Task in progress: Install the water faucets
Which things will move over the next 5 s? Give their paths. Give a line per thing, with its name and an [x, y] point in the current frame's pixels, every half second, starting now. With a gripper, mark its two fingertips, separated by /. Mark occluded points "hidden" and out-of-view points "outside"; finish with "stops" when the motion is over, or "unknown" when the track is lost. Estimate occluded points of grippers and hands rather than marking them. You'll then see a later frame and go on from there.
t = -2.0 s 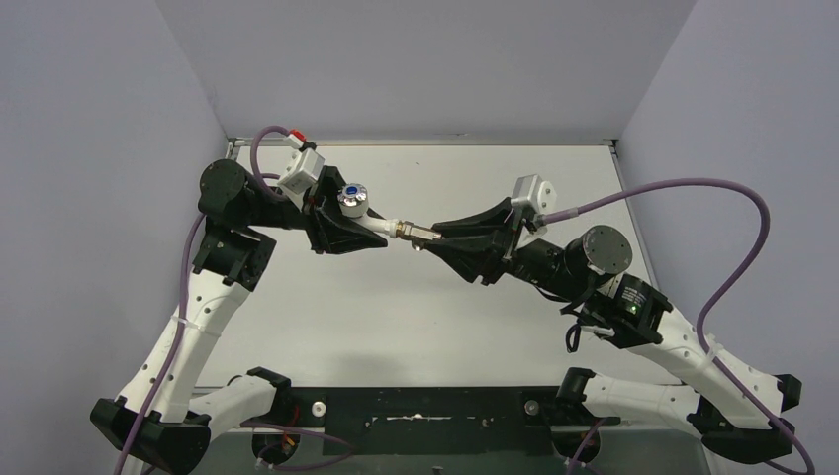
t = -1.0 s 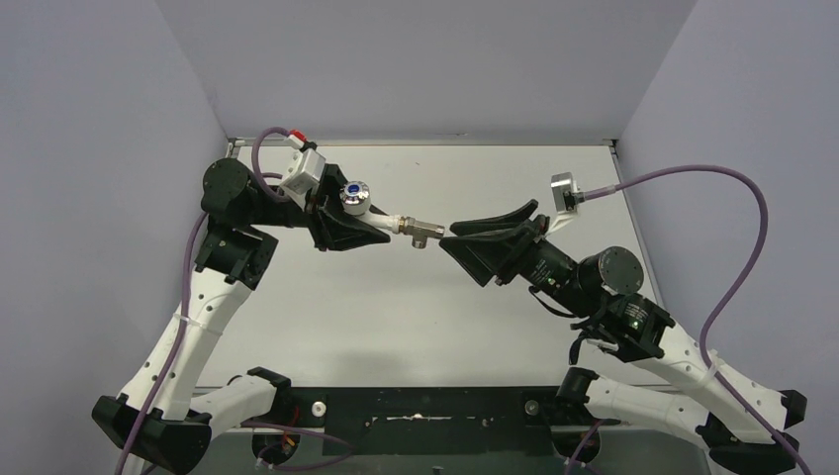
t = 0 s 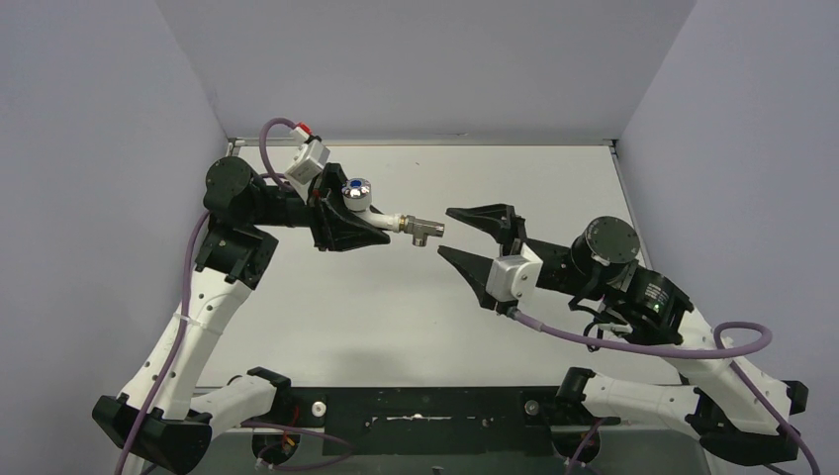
robot's right gripper: [439, 244]/[445, 214] [435, 241]/[439, 220] [435, 236]/[438, 220] [434, 234]/[436, 224] [429, 234]/[433, 224] [430, 231]/[433, 224] [432, 232]/[438, 224] [463, 246]/[478, 218] [444, 244]/[457, 207] [430, 245]/[434, 219] [429, 235]/[430, 226]

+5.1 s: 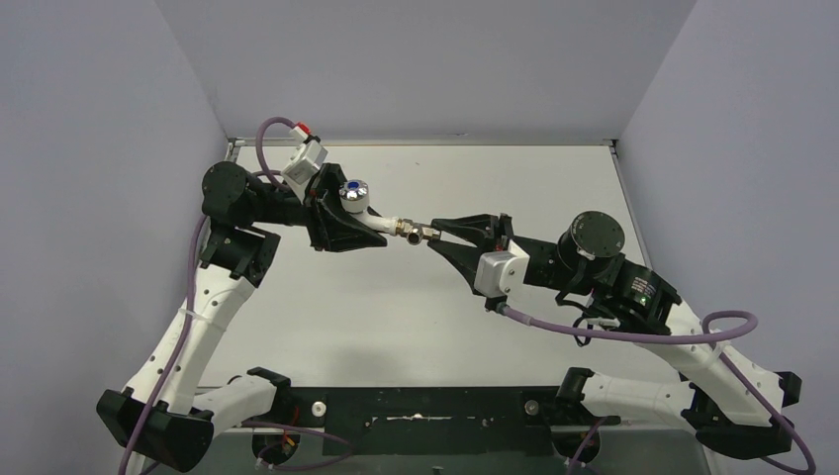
metal tee fitting: [418, 232] [417, 230] [415, 227] [415, 224] [416, 219] [417, 215] [416, 213] [416, 213] [416, 217] stops
robot's right gripper: [429, 236]/[430, 226] [425, 235]/[428, 225] [420, 235]/[424, 228] [423, 232]/[426, 228] [448, 243]/[457, 223] [461, 240]/[477, 206] [429, 243]/[435, 211] [430, 236]/[436, 205] [423, 225]/[424, 212] [422, 228]/[424, 218] [418, 232]/[422, 223]

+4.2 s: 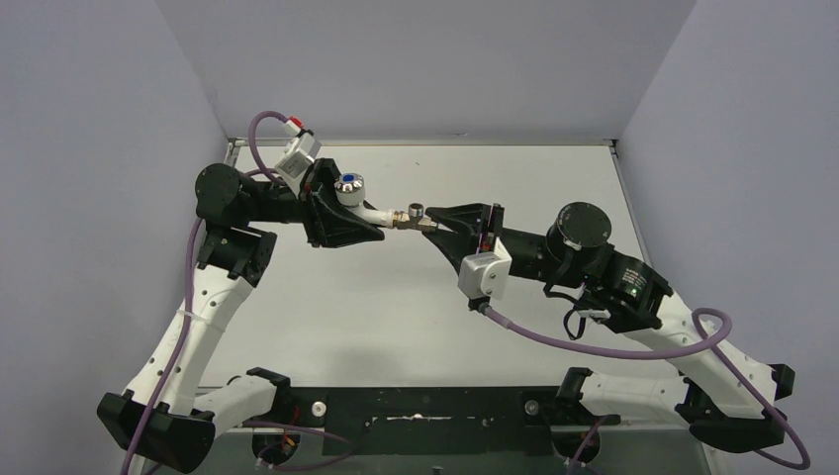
robot's right gripper: [423, 224]/[425, 214] [421, 231]/[424, 221] [416, 232]/[420, 224] [416, 232]/[421, 225] [440, 239]/[452, 217] [454, 239]/[470, 203] [423, 240]/[428, 213] [420, 232]/[421, 222] stops

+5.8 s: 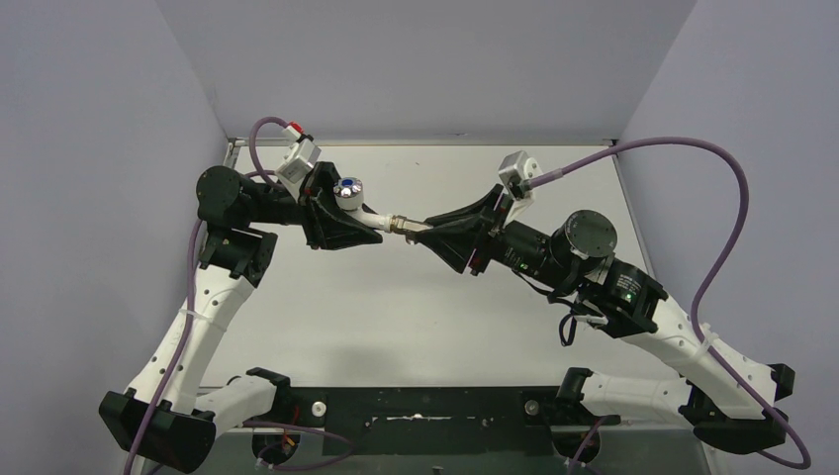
robot's right gripper: [419, 228]/[423, 221] [438, 216]/[450, 199] [450, 216]/[466, 196] [447, 250]/[458, 216] [421, 248]/[424, 223] [422, 242]/[425, 223] [423, 240]/[426, 222] [420, 237]/[422, 225] [417, 235]/[419, 225] stops

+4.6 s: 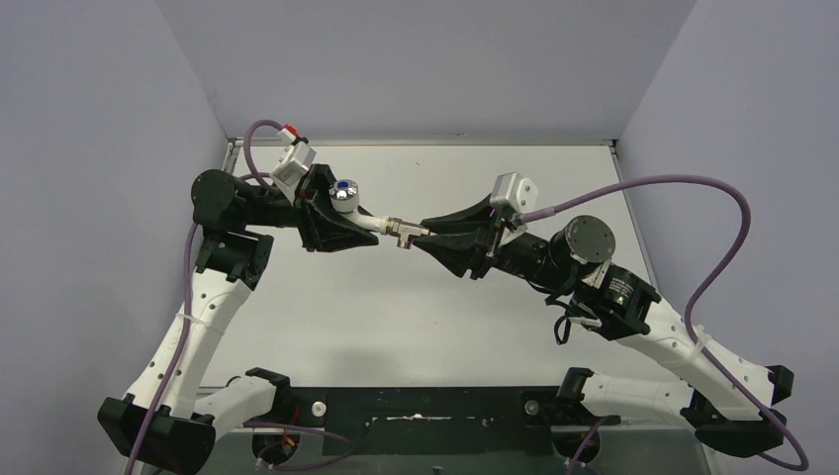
robot's right gripper: [412, 235]/[416, 226] [415, 231]/[419, 225] [420, 239]/[430, 226] [453, 241]/[468, 211] [434, 244]/[442, 210] [426, 245]/[429, 218] [420, 237]/[423, 217] [420, 232]/[422, 220] stops

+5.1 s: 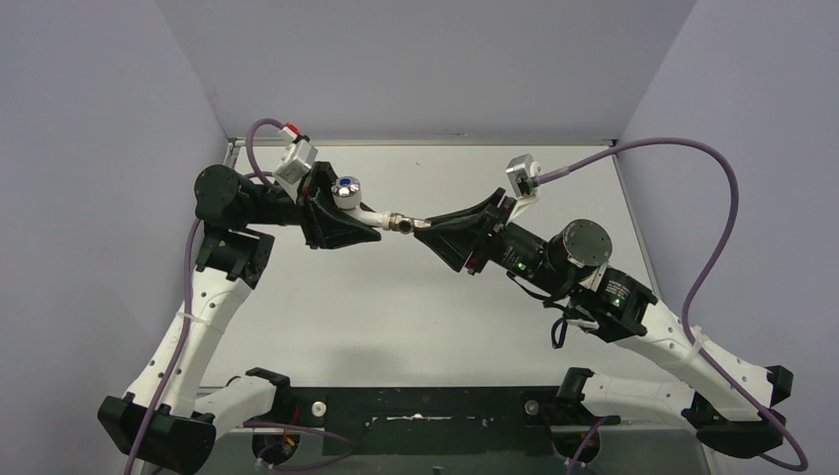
robot's right gripper: [417, 228]/[421, 223] [435, 236]/[446, 219] [452, 245]/[467, 207] [424, 248]/[427, 220] [423, 240]/[425, 222] [423, 232]/[424, 221] [420, 229]/[423, 219] [419, 227]/[424, 220] [421, 224]/[425, 219] [454, 232]/[470, 205] [436, 237]/[444, 202]

